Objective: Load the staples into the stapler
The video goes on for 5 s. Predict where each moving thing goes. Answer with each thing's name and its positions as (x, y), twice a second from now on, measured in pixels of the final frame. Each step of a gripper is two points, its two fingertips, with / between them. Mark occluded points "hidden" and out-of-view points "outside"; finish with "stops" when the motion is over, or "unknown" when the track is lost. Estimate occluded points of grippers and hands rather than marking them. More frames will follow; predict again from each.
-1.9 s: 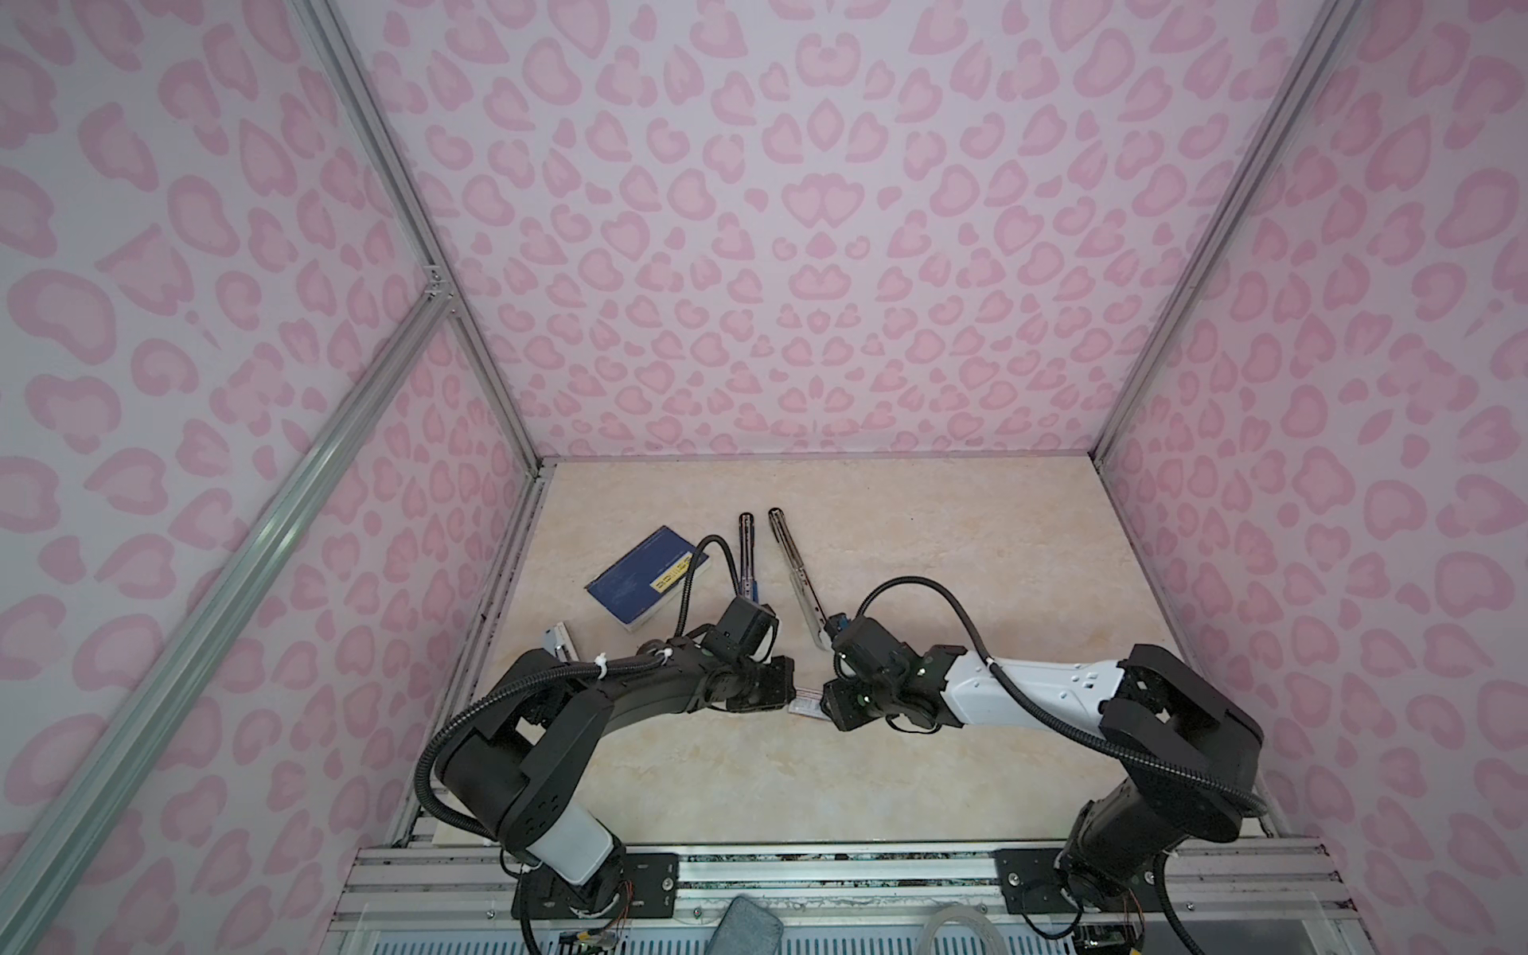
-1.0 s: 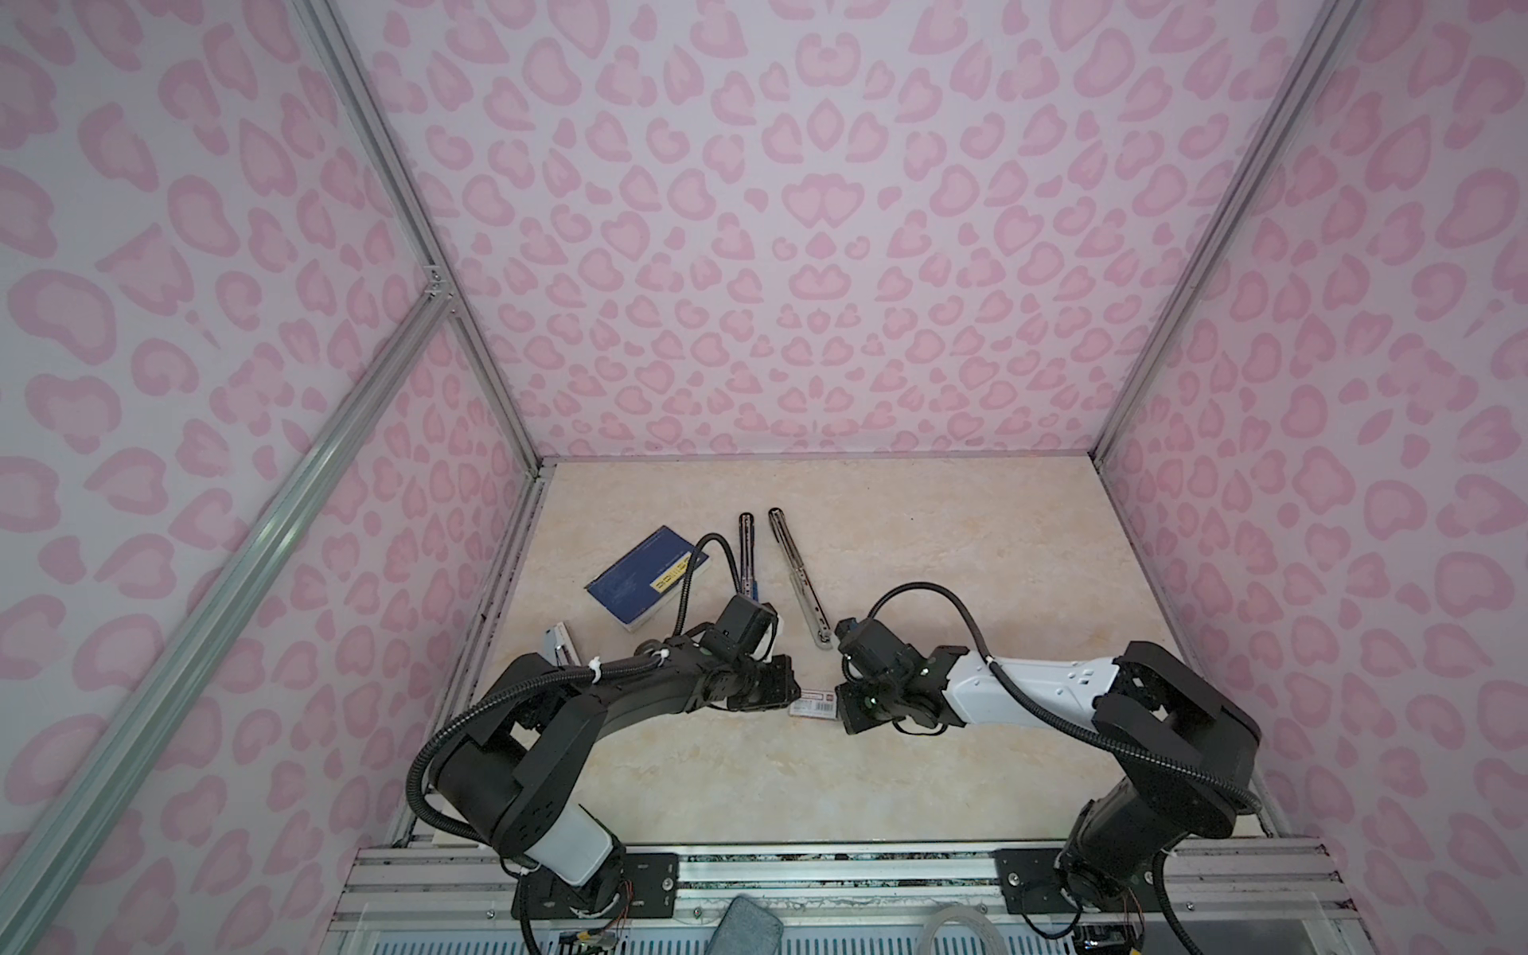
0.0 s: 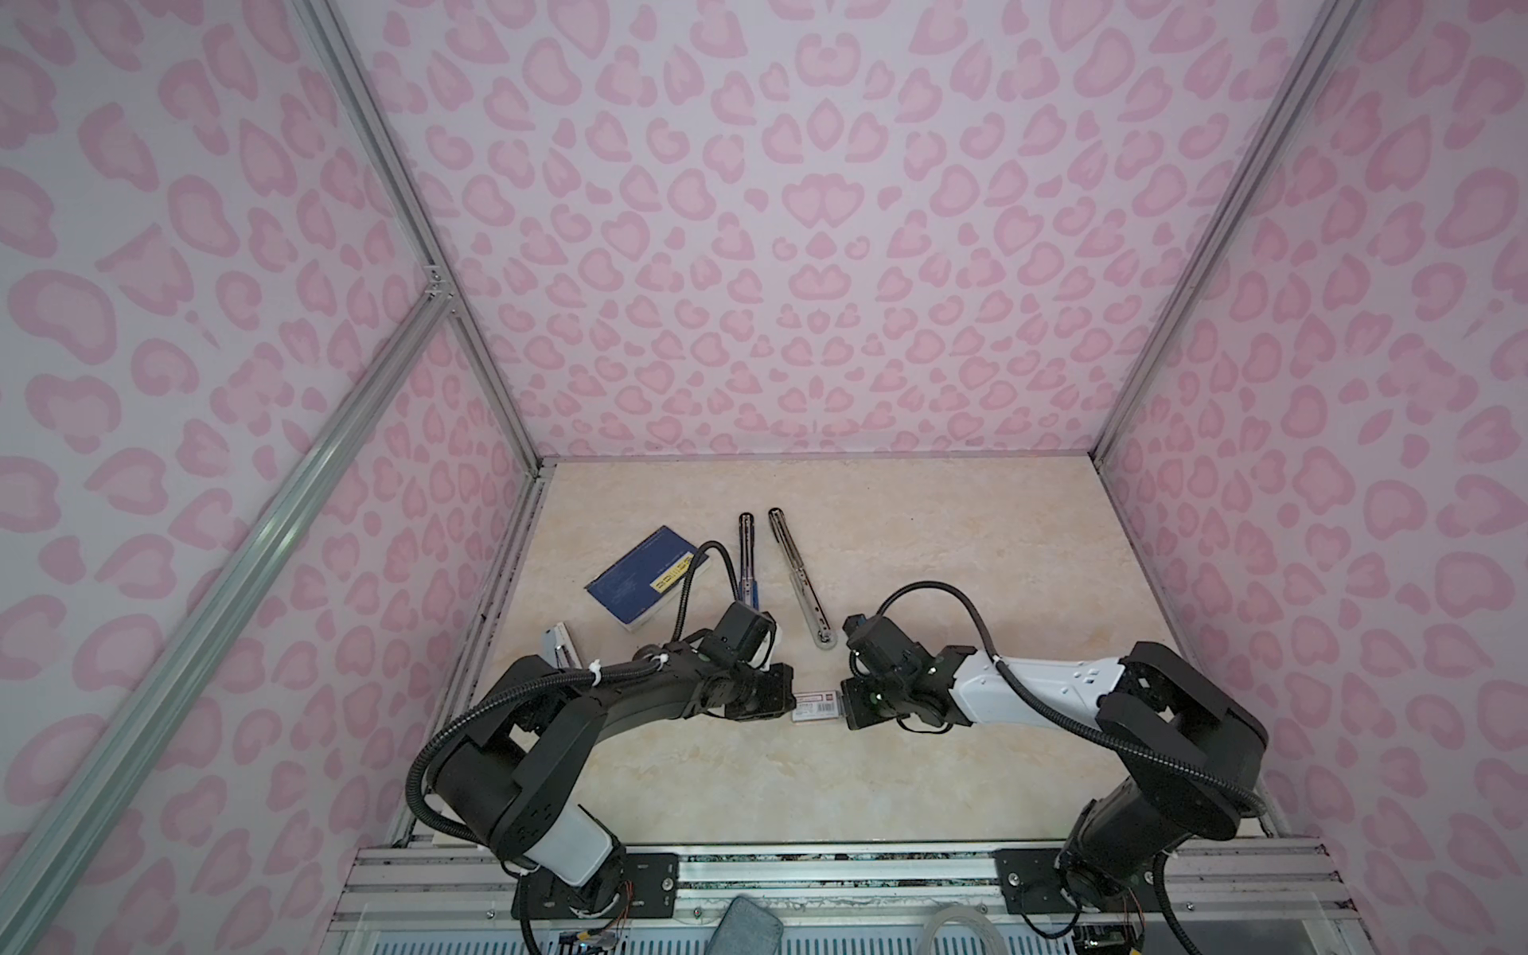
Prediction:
white staple box sleeve: (814, 707) (807, 707) (778, 702) (728, 704) (700, 707) stops
small staple strip: hidden (850, 702) (864, 697) (844, 698) (818, 700) (819, 701) (812, 707) (814, 707) (814, 707) (814, 707) hidden
robot's left gripper: (794, 705)/(794, 705) (787, 706)/(787, 706) (756, 702)/(757, 702) (698, 713)/(698, 713) (663, 712)/(682, 704) (675, 706)/(694, 698) (697, 696)/(715, 690) (736, 692)/(755, 689) (752, 696)/(771, 694) (773, 699)/(786, 698) (818, 710)/(822, 710)

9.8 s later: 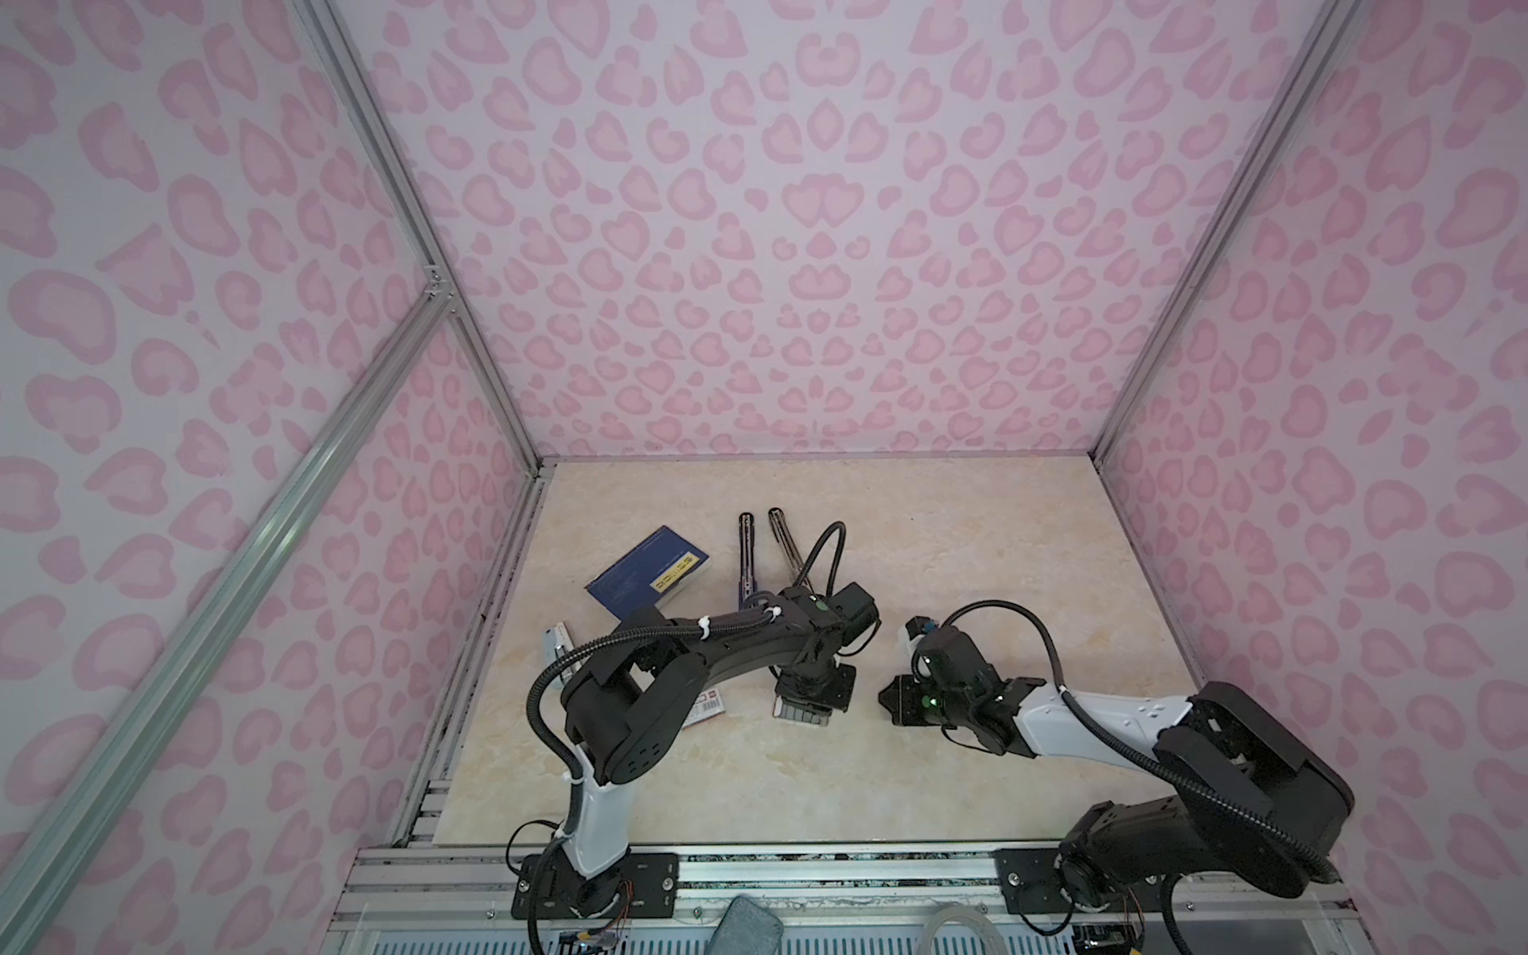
robot's left gripper: (820, 712)/(827, 714) (822, 712)/(823, 713) (815, 712)/(815, 712) (807, 723)/(807, 723) (801, 724)/(802, 724) (788, 724)/(800, 731) (782, 733)/(792, 739) (793, 740)/(804, 746) stops

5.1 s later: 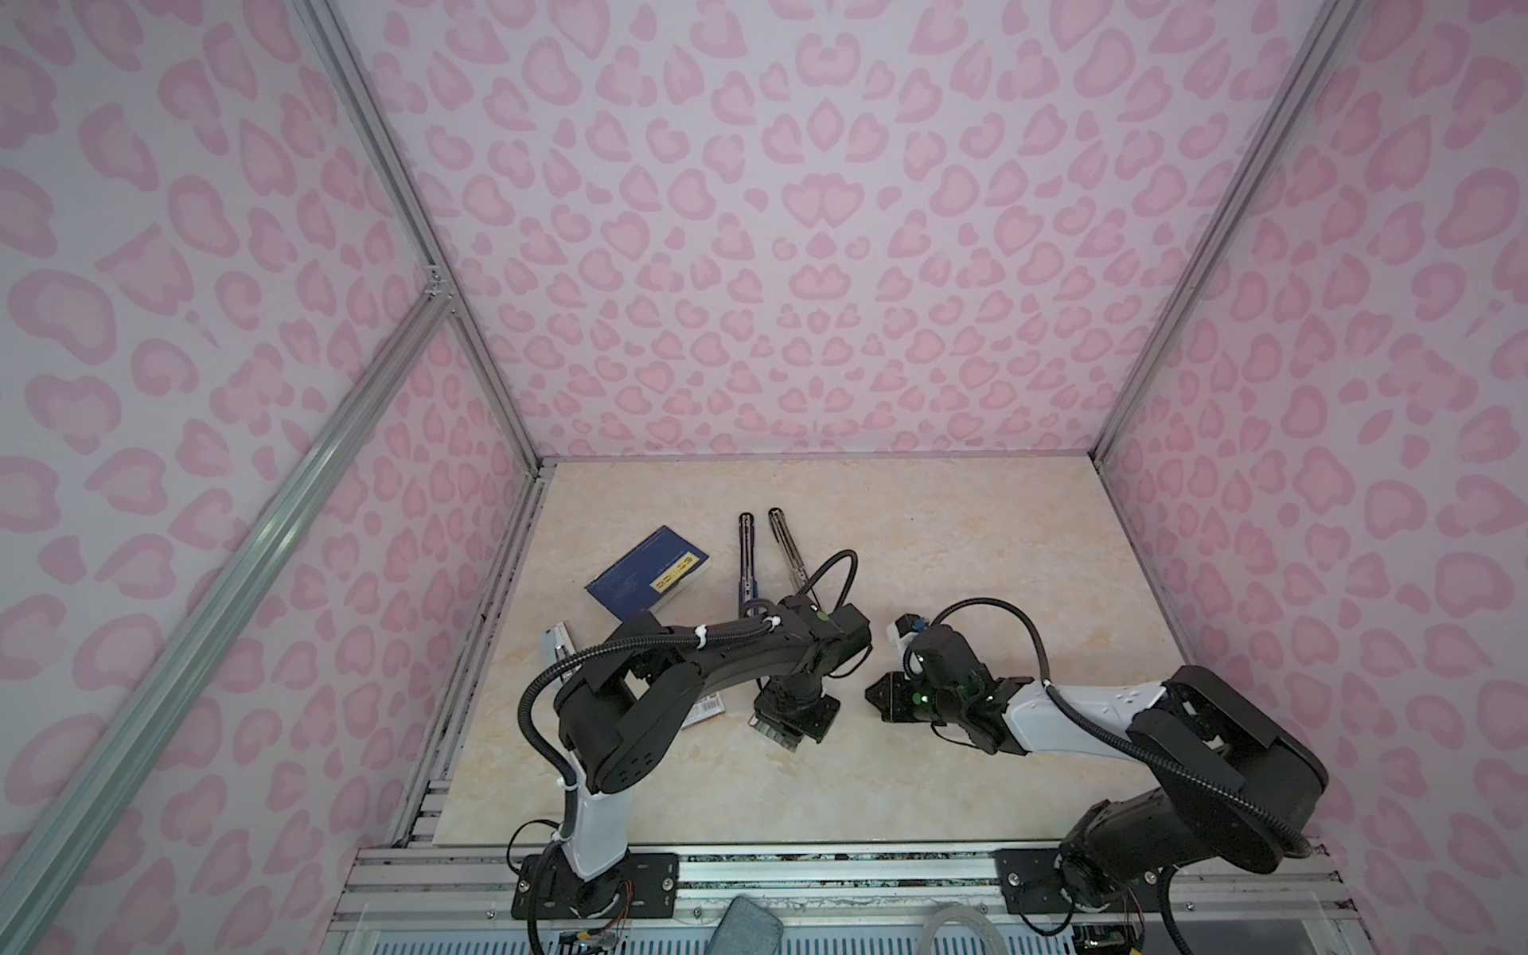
robot's left gripper: (795, 744)/(795, 744) (787, 744)/(787, 744) (792, 654)/(793, 654) (801, 600)/(802, 600) (823, 605)/(823, 605) (829, 611)/(829, 611) (831, 614)/(831, 614) (831, 613)/(831, 613) (832, 613)/(832, 613) (827, 608)/(833, 617) (771, 598)/(793, 607)
robot's right gripper: (868, 696)/(872, 696) (867, 695)/(872, 696) (863, 660)/(870, 660) (862, 586)/(875, 582) (850, 567)/(850, 561) (836, 586)/(833, 578) (829, 595)/(825, 589) (831, 598)/(827, 592) (829, 596)/(827, 593) (832, 593)/(831, 591) (838, 570)/(838, 569)

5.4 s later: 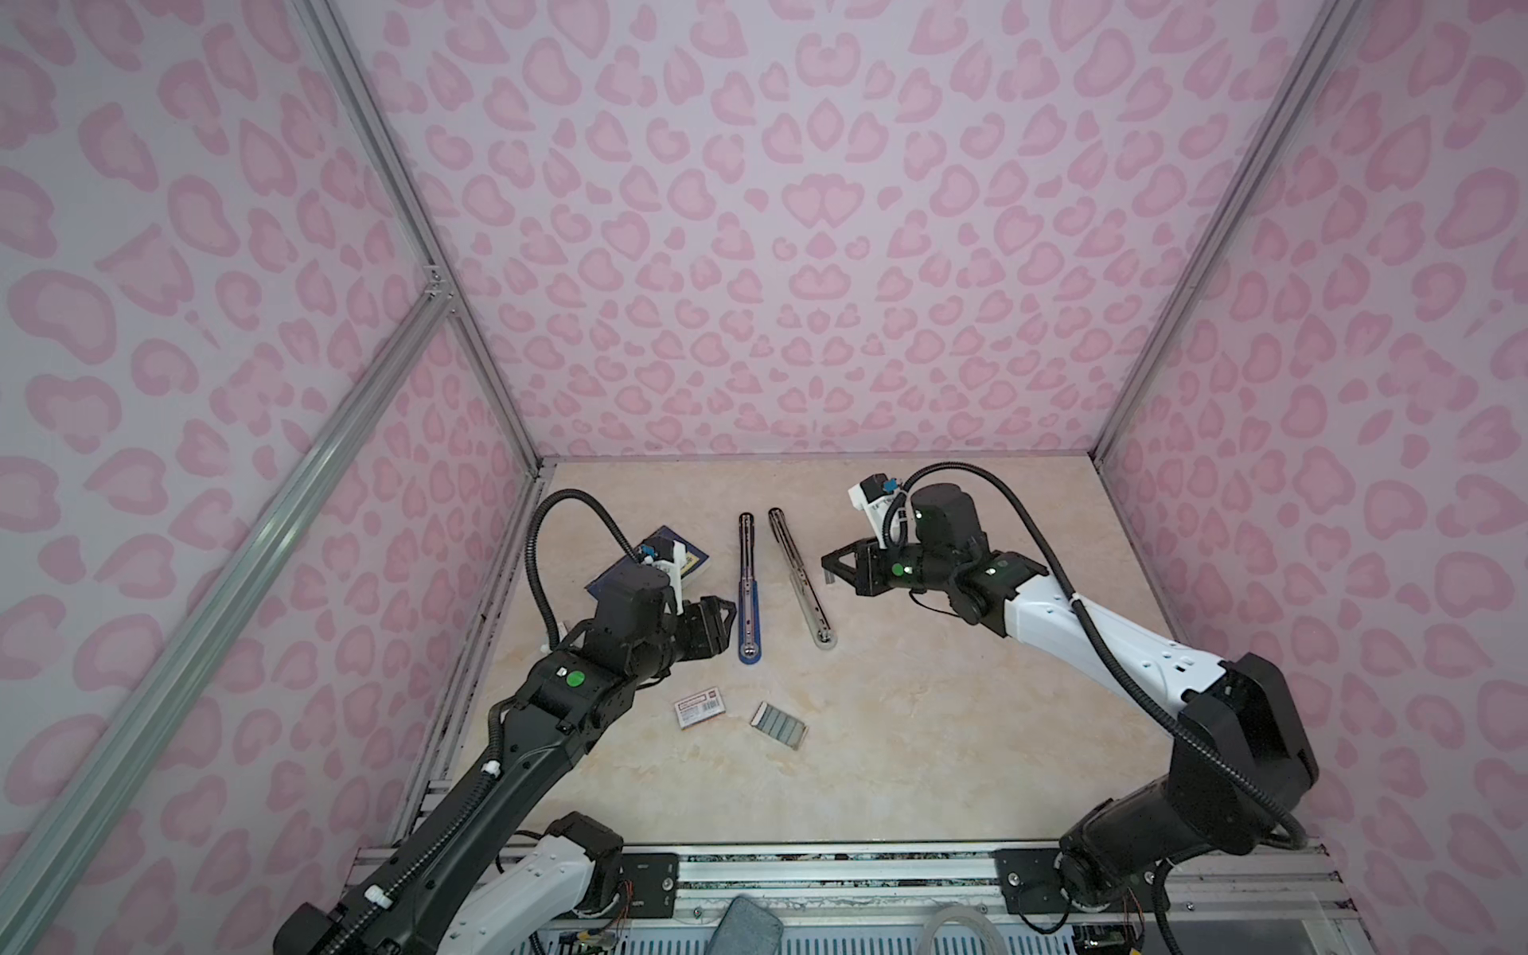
robot's left gripper: (700, 614)/(735, 608) (716, 614)/(750, 610) (729, 629)/(761, 628) (729, 635)/(761, 634) stops

